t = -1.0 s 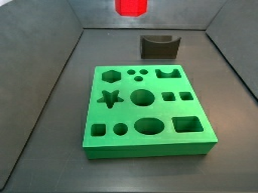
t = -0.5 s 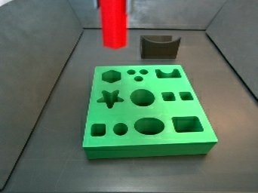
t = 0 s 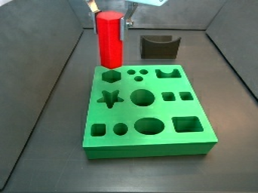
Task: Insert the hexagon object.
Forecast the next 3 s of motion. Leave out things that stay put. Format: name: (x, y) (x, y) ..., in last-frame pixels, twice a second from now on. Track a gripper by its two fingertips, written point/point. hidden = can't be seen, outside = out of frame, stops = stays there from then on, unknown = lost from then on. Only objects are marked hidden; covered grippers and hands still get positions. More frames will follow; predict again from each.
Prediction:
red hexagonal peg: (110, 40) (110, 52) (110, 56) (108, 58) (110, 58) (110, 63) (106, 73)
green shape-sorter board: (146, 110) (146, 110) (146, 110) (147, 110) (148, 111) (149, 113) (148, 116)
robot gripper: (96, 33)/(122, 40) (97, 46)/(121, 54) (97, 50)/(119, 57) (95, 54)/(119, 59) (97, 54)/(121, 59) (98, 59)/(122, 65) (95, 71)/(119, 77)

